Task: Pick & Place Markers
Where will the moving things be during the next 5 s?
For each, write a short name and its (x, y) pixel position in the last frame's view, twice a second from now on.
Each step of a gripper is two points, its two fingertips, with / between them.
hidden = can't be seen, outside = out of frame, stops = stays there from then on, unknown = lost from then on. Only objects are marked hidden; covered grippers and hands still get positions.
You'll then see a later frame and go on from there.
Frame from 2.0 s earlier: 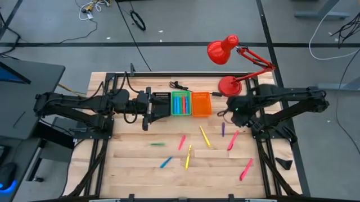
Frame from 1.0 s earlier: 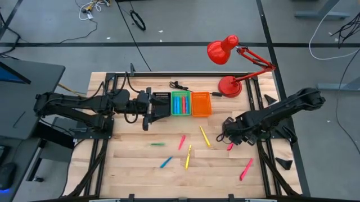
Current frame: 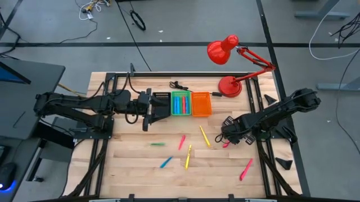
pink pen: (231, 141) (229, 141) (217, 140) (185, 160) (161, 174) (155, 176) stops
robot's left gripper: (168, 106)/(168, 116) (169, 106)/(168, 116) (168, 105)/(168, 115) (168, 105)/(168, 115) (168, 105)/(168, 115) (168, 106)/(168, 115) (165, 118)/(164, 127) (155, 127)/(156, 138) (148, 147)/(148, 157) (146, 161)/(146, 171) (150, 168)/(151, 178)
robot's right gripper: (237, 134)/(236, 133) (236, 134)/(235, 134) (226, 136)/(226, 136) (205, 140)/(205, 140) (192, 136)/(192, 136) stops

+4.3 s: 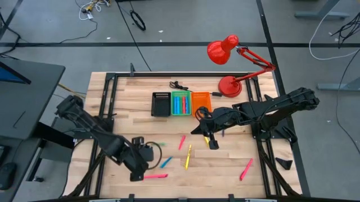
pink pen: (155, 176) (155, 176) (155, 176) (155, 176) hidden hidden hidden hidden hidden (153, 126) (156, 104)
robot's left gripper: (146, 156)/(146, 167) (148, 166)/(148, 177) (153, 170)/(154, 180) (155, 171)/(156, 180) (156, 176)/(156, 180) (157, 178)/(157, 179) (158, 171)/(158, 172) (156, 158)/(156, 158) (152, 146)/(153, 146) (155, 123)/(155, 123) (158, 102)/(158, 102)

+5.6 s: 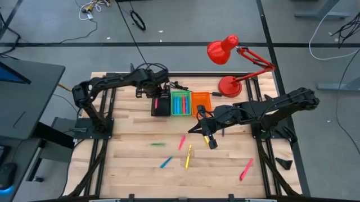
pink pen: (156, 99) (159, 103) (159, 105) (159, 107) (159, 107) hidden (159, 107) stops
robot's left gripper: (157, 97)/(157, 97) (159, 102)/(159, 102) (157, 104)/(161, 104) (163, 100)/(168, 100) (168, 103)/(171, 108) (179, 129)/(178, 135) (184, 140)/(183, 145) (184, 134)/(182, 139) stops
robot's right gripper: (188, 133)/(188, 133) (188, 133)/(188, 133) (188, 133)/(188, 133) (188, 133)/(188, 133) (189, 133)/(189, 133) (189, 133)/(189, 133) (194, 139)/(194, 139) (196, 139)/(196, 139) (215, 158)/(210, 152) (240, 165)/(235, 158) (262, 173)/(256, 166)

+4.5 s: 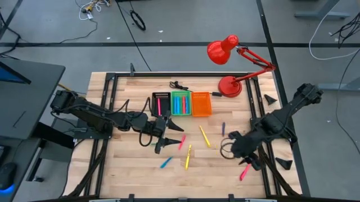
pink pen: (246, 169) (246, 169) (246, 169) (246, 169) (246, 169) (246, 169) (246, 169) (247, 169) hidden hidden (199, 148)
robot's right gripper: (240, 165)/(235, 158) (262, 173)/(256, 166) (260, 168)/(254, 161) (253, 171)/(247, 166) (250, 173)/(244, 167) (249, 174)/(244, 168) (246, 172)/(243, 168) (245, 171)/(244, 171) (239, 167)/(238, 166) (218, 156)/(217, 156) (198, 152)/(198, 151)

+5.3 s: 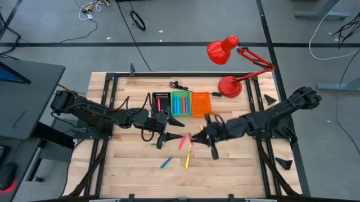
pink pen: (191, 140) (187, 128) (187, 124) (186, 119) (185, 113) (179, 111) (169, 111) (160, 111) (155, 110) (157, 107) (160, 107)
robot's left gripper: (185, 127)/(183, 136) (185, 125)/(184, 135) (190, 121)/(189, 131) (189, 127)/(189, 129) (188, 124)/(188, 125) (183, 113)/(184, 114) (169, 121)/(170, 121) (155, 125)/(156, 125) (157, 115)/(157, 115) (162, 109)/(163, 109) (158, 112)/(159, 112)
robot's right gripper: (190, 141)/(190, 140) (186, 128)/(186, 127) (186, 125)/(186, 124) (186, 125)/(186, 124) (188, 123)/(188, 119) (199, 114)/(200, 105) stops

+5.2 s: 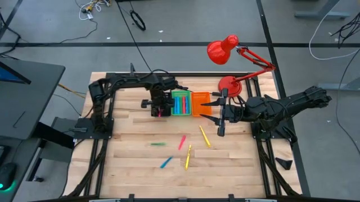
robot's left gripper: (160, 114)/(161, 114) (159, 112)/(164, 112) (162, 107)/(169, 107) (166, 95)/(170, 101) (181, 112)/(182, 121) (181, 116)/(180, 124) stops
robot's right gripper: (200, 114)/(201, 105) (200, 115)/(200, 106) (200, 116)/(200, 107) (200, 117)/(200, 108) (200, 118)/(200, 109) (197, 117)/(198, 110) (197, 121)/(198, 114) (200, 120)/(199, 114) (201, 124)/(199, 118) (206, 135)/(201, 131) (208, 136)/(202, 134)

